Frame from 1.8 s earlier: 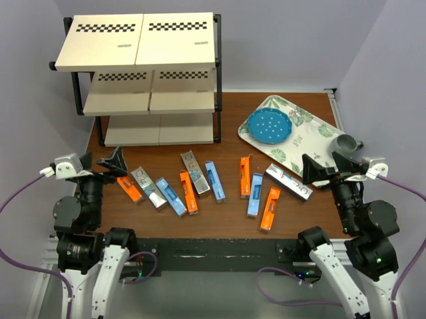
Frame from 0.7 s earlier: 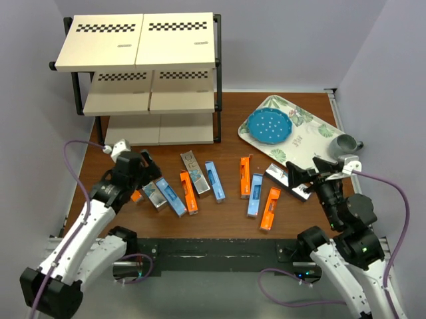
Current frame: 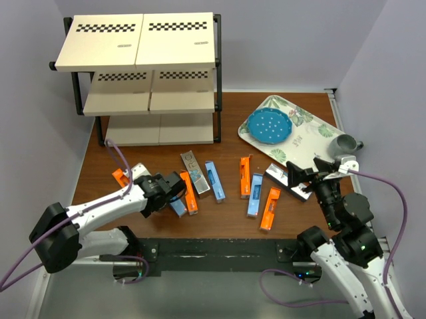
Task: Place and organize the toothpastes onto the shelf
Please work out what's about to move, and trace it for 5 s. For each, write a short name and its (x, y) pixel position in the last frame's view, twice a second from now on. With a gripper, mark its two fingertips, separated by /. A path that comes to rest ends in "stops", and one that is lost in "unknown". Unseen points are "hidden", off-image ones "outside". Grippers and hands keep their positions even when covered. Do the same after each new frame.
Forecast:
silver toothpaste box: (149, 188) (149, 188) (147, 184) (140, 162) (134, 139) (131, 131) (131, 129) (134, 129) (134, 129) (131, 128) (123, 126)
robot's left gripper: (147, 207)/(164, 194) (147, 208)/(159, 198) (148, 206)/(157, 199) (144, 181)/(153, 177) (129, 157)/(138, 155) (125, 148)/(134, 147) (126, 145)/(136, 144) (125, 143)/(139, 142) (122, 148)/(138, 144) (126, 150)/(135, 146) (117, 143)/(126, 139)
robot's right gripper: (287, 161)/(314, 157) (287, 161)/(314, 157) (287, 161)/(313, 157) (289, 161)/(315, 157) (287, 157)/(314, 154) (290, 156)/(318, 153) (291, 156)/(319, 153) stops

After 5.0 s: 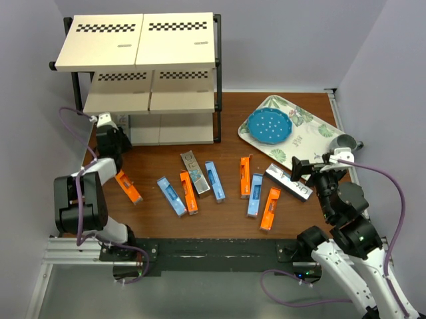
robot's left gripper: (117, 143)/(127, 139) (110, 140)/(119, 138) (111, 140)/(123, 138) (103, 142)/(121, 137) (97, 162)/(112, 149) (98, 157)/(111, 143) (98, 154)/(111, 140) (99, 155)/(111, 141) (107, 163)/(117, 147) (109, 157)/(117, 140) (106, 155)/(113, 137)

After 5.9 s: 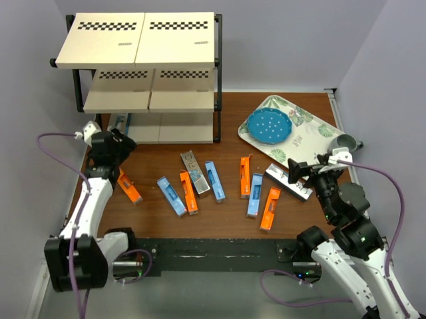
silver toothpaste box: (195, 173) (195, 173) (195, 173) (195, 173) (195, 173) (196, 173) (184, 159) (164, 141) (148, 134) (147, 132) (148, 131)
robot's left gripper: (116, 155)/(131, 141) (152, 175)/(169, 164) (192, 187)/(210, 180) (197, 190)/(210, 185) (194, 189)/(207, 183) (196, 192)/(207, 188) (193, 179)/(205, 177) (159, 164)/(171, 163) (142, 153)/(154, 151) (141, 149)/(152, 148) (142, 146)/(155, 145)
robot's right gripper: (289, 158)/(317, 154) (281, 164)/(307, 159) stops

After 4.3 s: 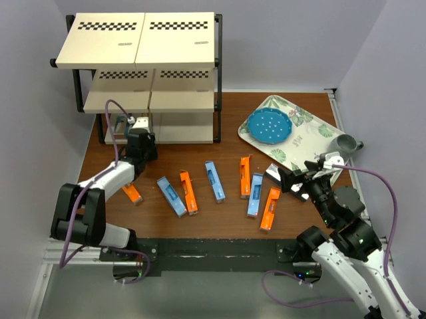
silver toothpaste box: (146, 132) (148, 131) (150, 131) (150, 131) (150, 130) (150, 129) (150, 127) (150, 125) (150, 122) stops
robot's left gripper: (141, 151)/(152, 150) (143, 147)/(154, 147) (140, 145)/(157, 144) (134, 147)/(155, 141) (128, 172)/(145, 158) (128, 172)/(143, 157) (130, 166)/(144, 151) (132, 157)/(146, 142) (131, 155)/(145, 140) stops

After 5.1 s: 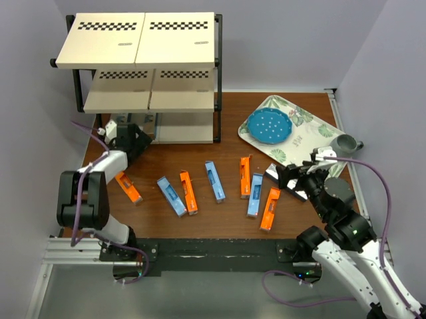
silver toothpaste box: (289, 182) (289, 182) (289, 182) (289, 182) (289, 182) (289, 182) (289, 182) (288, 184) (288, 188) (281, 179) (260, 172)
robot's left gripper: (133, 156)/(147, 140) (126, 151)/(146, 142) (158, 149)/(179, 157) (165, 155)/(186, 168) (166, 155)/(186, 169) (169, 158)/(189, 172) (170, 159)/(190, 174) (171, 159)/(190, 175) (173, 161)/(192, 177) (187, 164)/(202, 182) (216, 159)/(229, 181)
robot's right gripper: (276, 166)/(302, 161) (264, 166)/(288, 162) (269, 165)/(294, 171) (291, 176)/(310, 193) (297, 178)/(315, 195) (303, 180)/(309, 202) (302, 179)/(302, 200) (299, 183)/(298, 199) (300, 187)/(300, 198) (298, 176)/(301, 188) (271, 161)/(277, 171)

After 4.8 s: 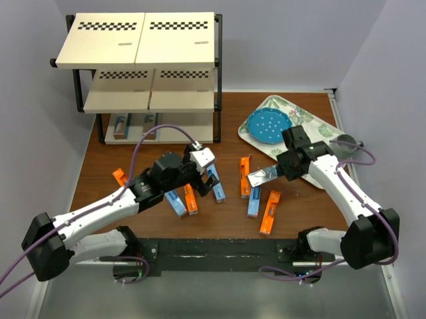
silver toothpaste box: (270, 173) (251, 172) (237, 171) (235, 171) (230, 169) (206, 161) (182, 148) (175, 140) (180, 135) stops
robot's left gripper: (205, 160)/(218, 180) (222, 166)/(236, 188) (223, 164)/(238, 184) (219, 169)/(232, 182) (219, 175)/(227, 182) (200, 176)/(209, 182) (170, 156)/(180, 158) (167, 150)/(176, 150) (172, 141)/(183, 141) (170, 136)/(188, 135) (160, 146)/(179, 139)
robot's right gripper: (282, 164)/(287, 175) (255, 159)/(263, 168) (242, 157)/(250, 166) (240, 157)/(249, 166) (234, 154)/(247, 166) (228, 146)/(248, 158) (248, 148)/(269, 158) (261, 151)/(284, 158) (263, 158)/(285, 165) stops

